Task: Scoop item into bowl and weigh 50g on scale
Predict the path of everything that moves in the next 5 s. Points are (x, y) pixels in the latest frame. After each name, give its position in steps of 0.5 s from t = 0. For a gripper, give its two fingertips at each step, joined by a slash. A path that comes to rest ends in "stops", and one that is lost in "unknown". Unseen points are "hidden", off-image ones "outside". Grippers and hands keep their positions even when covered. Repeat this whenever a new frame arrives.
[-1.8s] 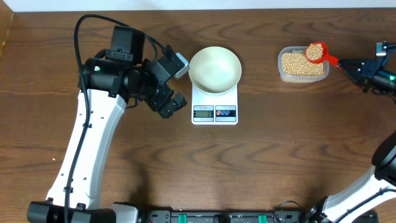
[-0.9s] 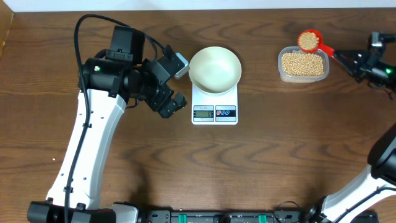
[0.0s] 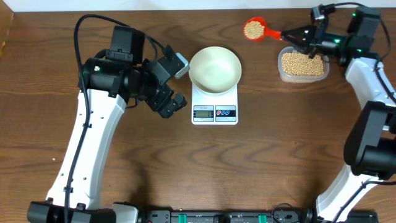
red plastic scoop: (260, 30) (236, 38) (225, 51) (216, 63) (217, 65) (218, 67) (218, 67) (218, 66) (220, 64) stops
robot's right gripper: (279, 36)/(279, 36) (255, 40)/(255, 40) (241, 53)/(241, 53) (230, 66)/(230, 66) (231, 69)/(231, 69) (230, 68)/(230, 68) (230, 66)/(230, 66) (228, 67)/(228, 67) (231, 64)/(231, 64) stops

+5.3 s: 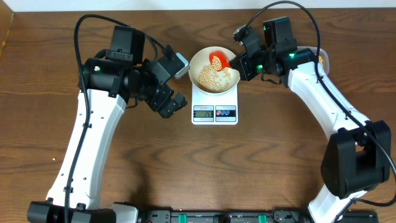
red plastic scoop: (222, 61) (222, 61) (214, 64) (215, 63) (215, 63) (215, 63) (216, 56) (217, 49) (255, 41) (299, 49) (310, 59)
robot's right gripper: (231, 64)/(231, 64) (231, 64)/(231, 64) (224, 67)/(224, 67) (226, 66)/(226, 66) (226, 66)/(226, 66) (226, 66)/(226, 66) (224, 67)/(224, 67) (229, 57)/(229, 57) (271, 40)/(271, 40) (314, 52)/(314, 52) (319, 63)/(319, 63)

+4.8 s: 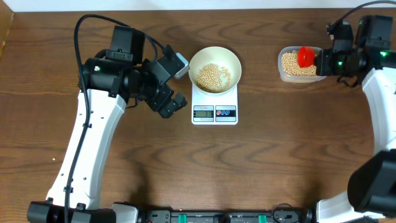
red plastic scoop: (309, 58) (311, 62) (308, 63) (305, 63) (310, 63) (308, 59) (310, 48) (300, 38) (270, 36) (239, 43) (225, 53)
robot's right gripper: (316, 62)/(316, 62) (319, 65)/(319, 65) (312, 64)/(312, 64) (305, 65)/(305, 65) (321, 65)/(321, 65) (321, 63)/(321, 63) (328, 55)/(328, 55) (322, 44)/(322, 44) (286, 40)/(286, 40) (255, 46)/(255, 46) (244, 56)/(244, 56)

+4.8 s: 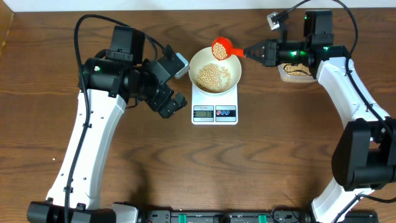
red plastic scoop: (226, 50) (223, 57) (220, 64) (221, 65) (223, 62) (223, 58) (222, 57) (221, 55) (223, 53) stops
robot's right gripper: (245, 52)/(245, 52) (235, 64)/(235, 64) (233, 65)/(233, 65) (230, 67)/(230, 67) (233, 65)/(233, 65) (234, 61)/(234, 61) (234, 61)/(234, 61) (236, 56)/(236, 56) stops

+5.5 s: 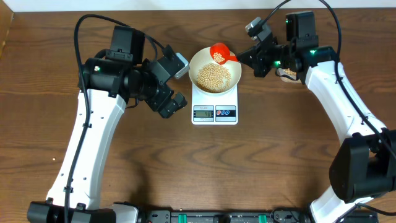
red plastic scoop: (223, 54) (222, 54) (222, 55) (222, 55) (221, 56) (222, 55) (223, 53) (229, 46) (228, 46) (260, 51) (292, 56)
robot's right gripper: (238, 57)/(238, 57) (237, 58)/(237, 58) (236, 58)/(236, 58) (237, 58)/(237, 58) (234, 59)/(234, 59) (235, 59)/(235, 59) (239, 56)/(239, 56) (246, 50)/(246, 50) (245, 50)/(245, 50) (284, 41)/(284, 41) (320, 65)/(320, 65)

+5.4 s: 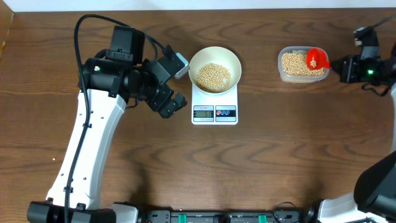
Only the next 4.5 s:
red plastic scoop: (321, 60) (316, 56) (300, 48) (251, 40) (216, 56) (218, 63) (221, 61) (221, 62) (217, 66) (214, 69)
robot's right gripper: (331, 65)/(331, 65) (314, 65)/(314, 65) (309, 56)/(309, 56) (255, 46)/(255, 46) (228, 62)/(228, 62) (228, 66)/(228, 66) (229, 65)/(229, 65) (228, 68)/(228, 68) (225, 70)/(225, 70) (221, 75)/(221, 75)

